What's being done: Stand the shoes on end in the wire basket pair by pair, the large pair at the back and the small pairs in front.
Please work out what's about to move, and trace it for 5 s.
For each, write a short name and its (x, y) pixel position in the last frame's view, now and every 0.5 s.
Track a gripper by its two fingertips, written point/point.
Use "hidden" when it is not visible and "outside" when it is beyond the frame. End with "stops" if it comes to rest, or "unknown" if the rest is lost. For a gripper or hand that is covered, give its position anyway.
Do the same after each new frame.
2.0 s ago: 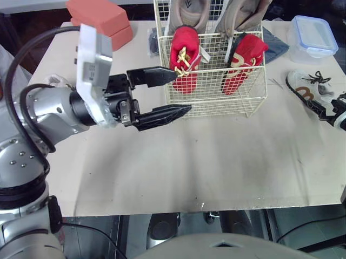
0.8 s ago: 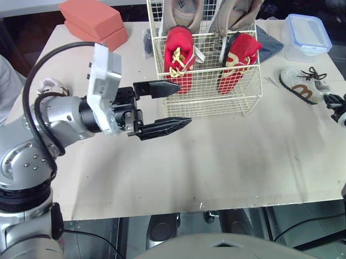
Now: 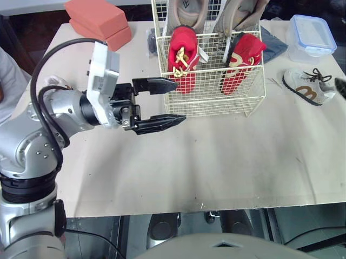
small white and brown sneaker: (308, 86) (308, 86) (306, 86) (297, 86) (278, 87) (258, 88) (200, 110) (189, 103) (190, 88) (191, 76) (193, 74)
left gripper: (178, 85)/(187, 117) (178, 88)/(187, 119) (177, 87)/(187, 118) (174, 83)/(185, 114) (169, 76)/(179, 108) (164, 69)/(174, 101) (167, 91)/(175, 117) (174, 110)/(180, 126) (174, 100)/(180, 109) (175, 89)/(183, 97) (177, 87)/(185, 96)
right gripper: (335, 78)/(345, 76) (315, 89)/(337, 91) (320, 89)/(331, 90) (318, 86)/(323, 84) (307, 77)/(311, 73) (296, 69)/(300, 62) (224, 87)/(223, 78) (208, 85)/(203, 74) (218, 78)/(231, 36) (208, 74)/(223, 49) (206, 71)/(215, 61)

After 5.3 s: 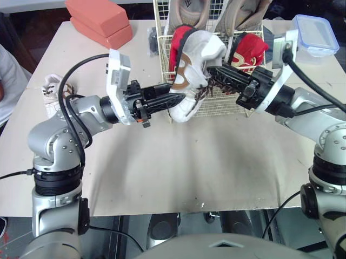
small white and brown sneaker: (195, 73) (233, 60) (250, 61) (251, 73) (252, 80) stops
left gripper: (178, 87)/(186, 96) (176, 81)/(186, 101) (176, 80)/(187, 105) (177, 83)/(188, 108) (178, 85)/(189, 110) (168, 81)/(181, 105) (114, 76)/(132, 92) (39, 82)/(60, 81) (49, 92)/(58, 90) (53, 92)/(61, 89) (54, 93)/(62, 91)
right gripper: (207, 69)/(212, 66) (244, 56)/(249, 54) (259, 59)/(263, 57) (260, 74)/(264, 72) (257, 83)/(269, 83) (247, 103)/(267, 95) (228, 132)/(243, 105) (206, 135)/(220, 101) (202, 133)/(217, 100) stops

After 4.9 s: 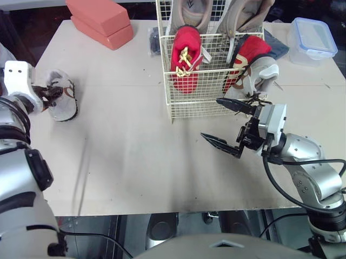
small white and brown sneaker: (62, 96) (60, 97) (53, 88) (54, 72) (86, 28) (129, 33) (174, 51) (201, 76) (199, 107) (197, 123) (197, 123)
left gripper: (55, 92)/(63, 90) (53, 96)/(60, 96) (44, 88)/(52, 87) (42, 71)/(50, 71) (68, 20)/(75, 24) (103, 24)/(116, 39) (139, 43)/(160, 69) (162, 62)/(179, 93) (172, 83)/(171, 114) (187, 98)/(178, 136) (187, 104)/(181, 133)
right gripper: (200, 133)/(216, 100) (200, 131)/(216, 98) (200, 132)/(216, 99) (201, 129)/(217, 97) (208, 116)/(225, 84) (207, 102)/(221, 79) (204, 89)/(214, 77) (204, 96)/(210, 88) (207, 123)/(211, 111) (208, 133)/(211, 120) (208, 133)/(210, 121)

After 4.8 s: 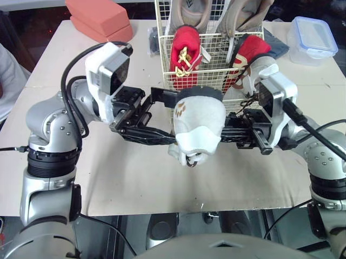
small white and brown sneaker: (197, 125) (197, 119) (185, 80) (179, 47) (183, 63) (189, 83) (184, 79) (182, 77) (182, 77) (182, 78) (180, 80)
left gripper: (189, 100)/(182, 140) (183, 110)/(181, 124) (172, 81)/(176, 90) (165, 51)/(173, 58) (170, 64)/(177, 72) (177, 81)/(183, 90) (176, 76)/(184, 101) (163, 64)/(178, 94) (158, 41)/(182, 70) (145, 29)/(175, 56) (128, 25)/(162, 51)
right gripper: (208, 135)/(211, 122) (207, 131)/(210, 120) (215, 137)/(214, 103) (223, 128)/(236, 98) (223, 122)/(240, 90) (223, 117)/(241, 85) (223, 116)/(240, 85) (224, 117)/(241, 85) (224, 116)/(241, 84) (227, 117)/(244, 86) (232, 118)/(250, 89)

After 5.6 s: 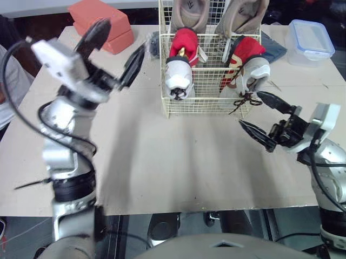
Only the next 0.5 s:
left gripper: (108, 19)/(145, 44) (123, 106)/(145, 123)
right gripper: (238, 120)/(256, 93) (254, 146)/(268, 124)

